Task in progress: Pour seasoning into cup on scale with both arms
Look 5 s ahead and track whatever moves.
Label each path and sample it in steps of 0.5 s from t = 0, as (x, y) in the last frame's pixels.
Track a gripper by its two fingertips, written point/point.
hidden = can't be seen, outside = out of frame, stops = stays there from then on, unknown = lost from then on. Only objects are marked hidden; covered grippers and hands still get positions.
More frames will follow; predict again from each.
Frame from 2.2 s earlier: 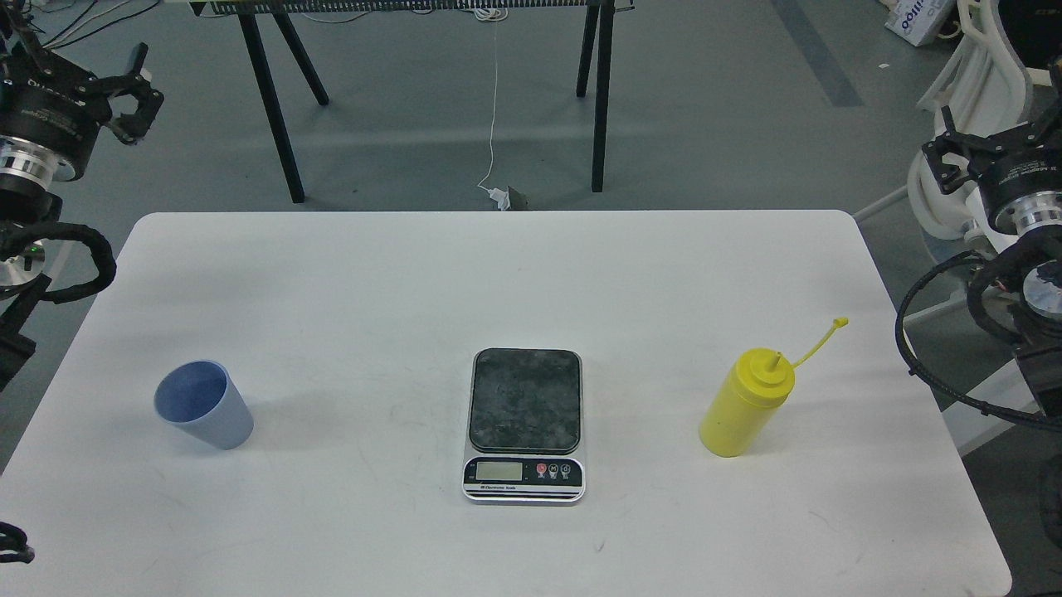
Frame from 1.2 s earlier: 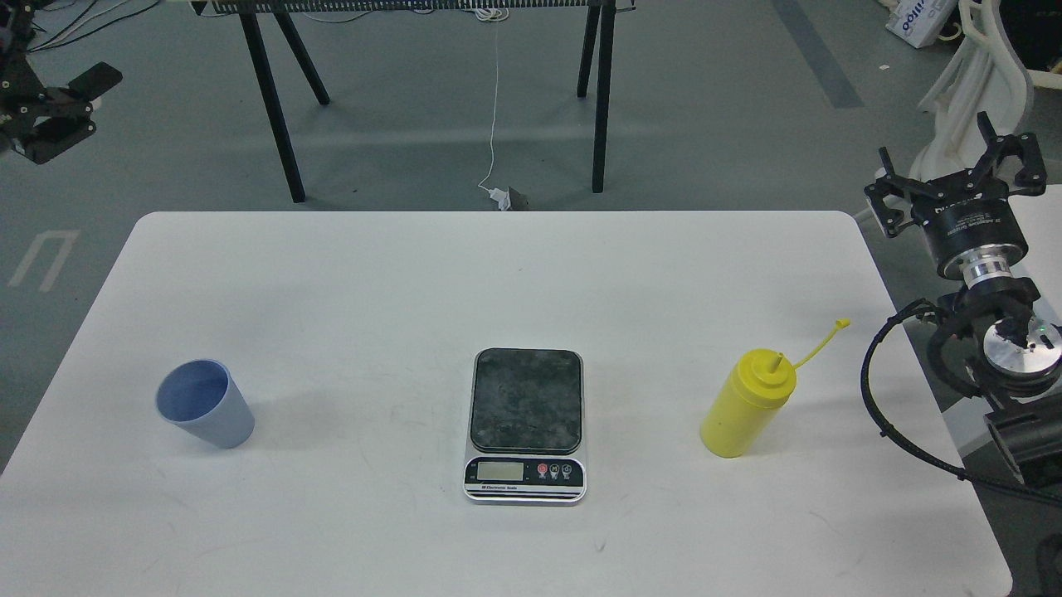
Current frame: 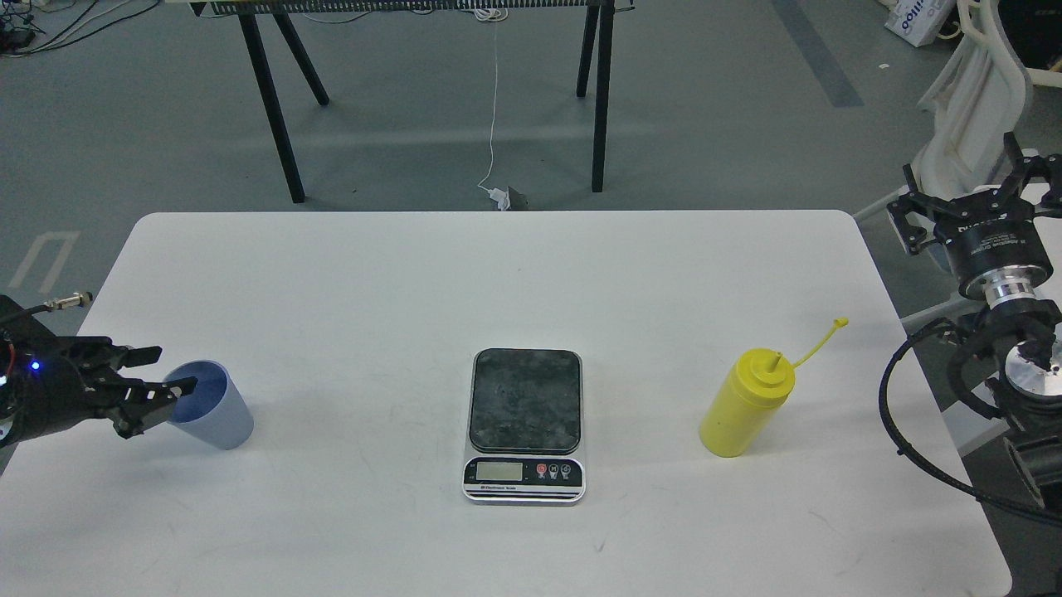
blue plastic cup: (204, 405) (231, 368) (268, 319) (464, 316) (523, 356) (517, 365) stops
yellow squeeze bottle: (747, 401) (747, 401) (747, 401) (747, 401) (747, 401) (747, 401) (747, 401) (747, 401) (747, 401) (748, 401) (766, 389)
robot's left gripper: (194, 384)/(162, 355) (177, 369)/(173, 366) (212, 314)/(210, 312) (460, 275)/(458, 273) (510, 315)/(509, 313) (505, 330)/(500, 323) (526, 304)/(493, 274) outside/(456, 40) outside/(215, 3) outside/(193, 11) outside/(181, 15)
robot's right gripper: (1008, 135)/(914, 163) (1007, 138)/(914, 166) (1024, 142)/(929, 170) outside/(970, 181) outside/(994, 187) outside/(993, 182) outside/(993, 195) (1015, 320)/(920, 345) (854, 414)/(774, 435) (800, 402)/(727, 421) (779, 376)/(731, 387)

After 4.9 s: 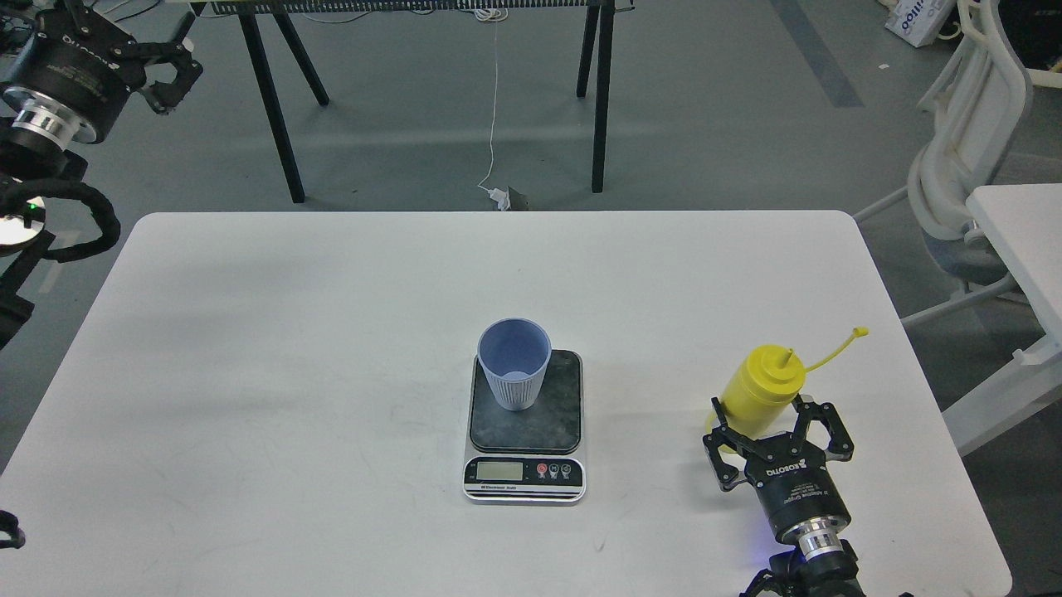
yellow squeeze bottle: (755, 398) (820, 345) (816, 155) (680, 107) (602, 137) (579, 150) (557, 162) (681, 131) (798, 215) (809, 327) (807, 381)
robot's left gripper: outside/(183, 15) outside/(183, 13) outside/(195, 25) (170, 6)/(252, 67) (168, 30)/(248, 88) (165, 23)/(245, 82) (167, 19)/(247, 78) (123, 10)/(208, 72) (156, 19)/(237, 79) stops
robot's right gripper: (776, 379)/(726, 391) (824, 335)/(782, 346) (861, 84)/(818, 123) (658, 96)/(662, 128) (537, 173)/(556, 174) (473, 258)/(492, 237) (488, 228)/(508, 211) (682, 111)/(675, 142) (817, 212)/(779, 231) (816, 327)/(779, 336) (828, 372)/(786, 383)

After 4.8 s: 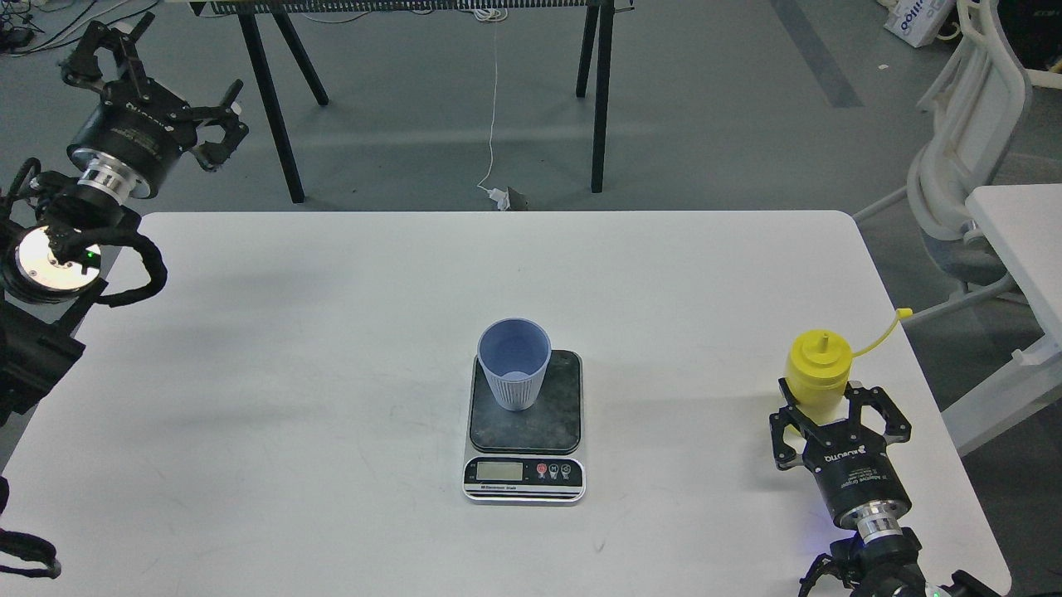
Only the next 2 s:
yellow squeeze bottle: (815, 381) (788, 381) (805, 390) stops
robot's left gripper: (152, 22)/(232, 83) (137, 17)/(219, 79) (134, 15)/(217, 77) (127, 13)/(211, 75) (132, 33)/(213, 93)
robot's right gripper: (831, 368)/(790, 378) (813, 370)/(762, 383) (831, 399)/(758, 415) (931, 471)/(853, 494) outside

